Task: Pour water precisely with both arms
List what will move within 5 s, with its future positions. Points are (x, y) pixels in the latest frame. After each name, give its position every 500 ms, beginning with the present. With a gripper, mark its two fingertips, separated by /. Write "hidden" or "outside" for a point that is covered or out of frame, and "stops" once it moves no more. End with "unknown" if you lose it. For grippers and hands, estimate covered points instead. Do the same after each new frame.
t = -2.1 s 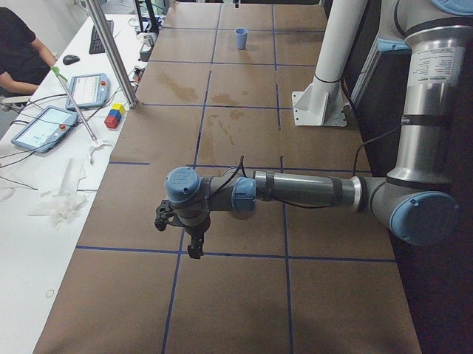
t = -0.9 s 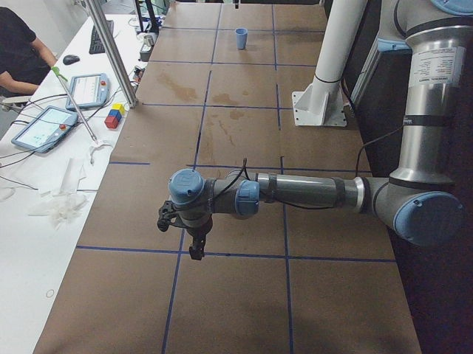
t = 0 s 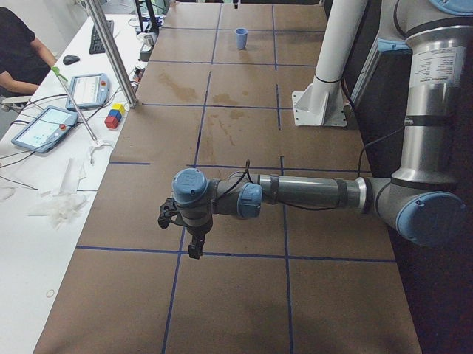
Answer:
light green bowl: hidden hidden (234, 198) (234, 198) (234, 198) (234, 193) (234, 157) (234, 121) (235, 98) (237, 100) (237, 102)
robot's left gripper: (201, 253)/(208, 228) (205, 247)/(212, 222) (220, 221)/(221, 199) (232, 214)/(232, 194) (235, 215)/(235, 201) (234, 206)/(234, 204) (227, 161)/(227, 160) (235, 112)/(235, 112) (238, 104)/(238, 104) (240, 106)/(240, 106) (239, 110)/(239, 106)

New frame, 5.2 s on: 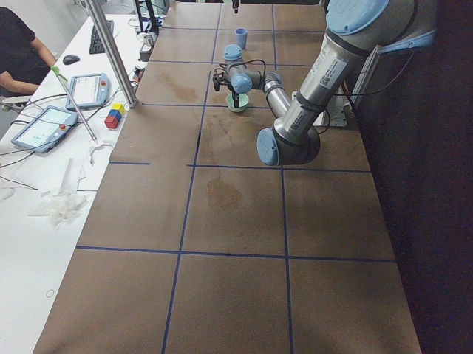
robot's left gripper: (238, 108)/(237, 100) (237, 106)/(236, 91) (234, 105)/(233, 90) (233, 106)/(231, 91) stops
robot's right gripper: (237, 13)/(235, 8) (239, 18)/(236, 14) (245, 20)/(240, 17) (250, 22)/(244, 18) (252, 21)/(246, 16) (253, 25)/(248, 20) (254, 31)/(249, 25) (253, 36)/(249, 29) (249, 35)/(247, 28) stops

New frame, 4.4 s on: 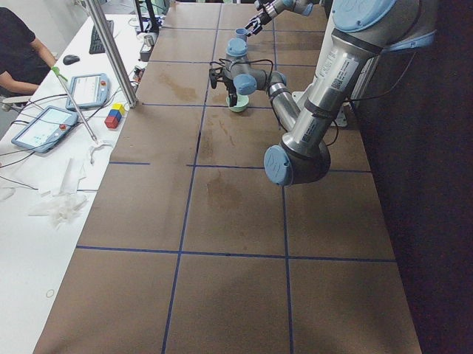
robot's right gripper: (249, 35)/(247, 28) (248, 36)/(246, 28) (247, 37)/(245, 30) (246, 39)/(245, 31) (246, 41)/(245, 33) (246, 44)/(244, 36) (246, 44)/(244, 36) (245, 44)/(244, 36) (243, 42)/(242, 34) stops

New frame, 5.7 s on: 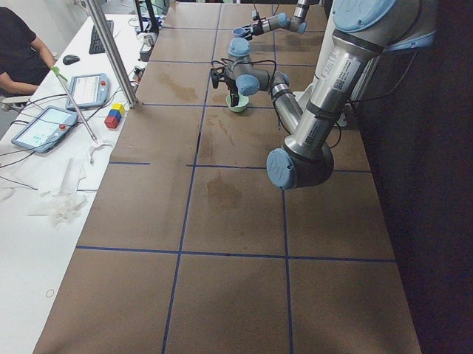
blue cup: (239, 38) (238, 37) (236, 41) (233, 50) hidden hidden hidden hidden hidden hidden hidden
robot's right gripper: (238, 39)/(237, 32) (236, 38)/(236, 31) (235, 45)/(233, 37) (231, 59)/(228, 50) (235, 74)/(232, 63) (239, 80)/(235, 67) stops

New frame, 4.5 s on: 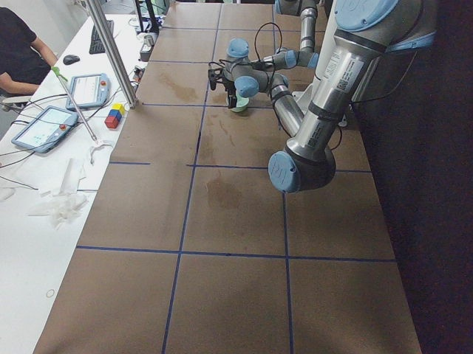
blue cup: hidden hidden hidden hidden (233, 54) (233, 48) (233, 43) (233, 38) stops
robot's right gripper: (236, 82)/(232, 68) (237, 82)/(233, 68) (237, 79)/(233, 66) (237, 73)/(235, 63) (238, 58)/(236, 51) (237, 42)/(236, 35) (234, 37)/(234, 30) stops

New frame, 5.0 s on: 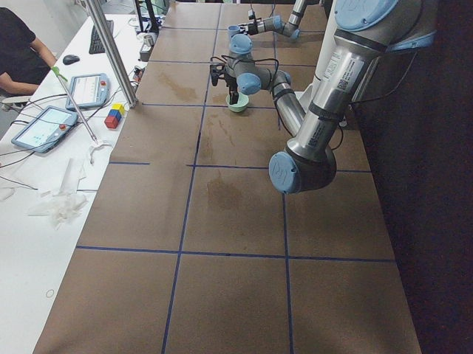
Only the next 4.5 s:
robot's left gripper: (232, 104)/(229, 88) (232, 103)/(229, 87) (232, 104)/(229, 87) (232, 103)/(229, 87) (231, 103)/(228, 87) (229, 105)/(226, 89) (231, 109)/(228, 94) (240, 112)/(237, 97) (244, 111)/(241, 98) (242, 113)/(239, 100)
robot's right gripper: (233, 37)/(233, 30) (232, 35)/(232, 28) (233, 32)/(232, 25) (234, 29)/(232, 22) (230, 25)/(229, 19) (223, 18)/(221, 11) (215, 11)/(213, 4) (210, 2)/outside outside outside

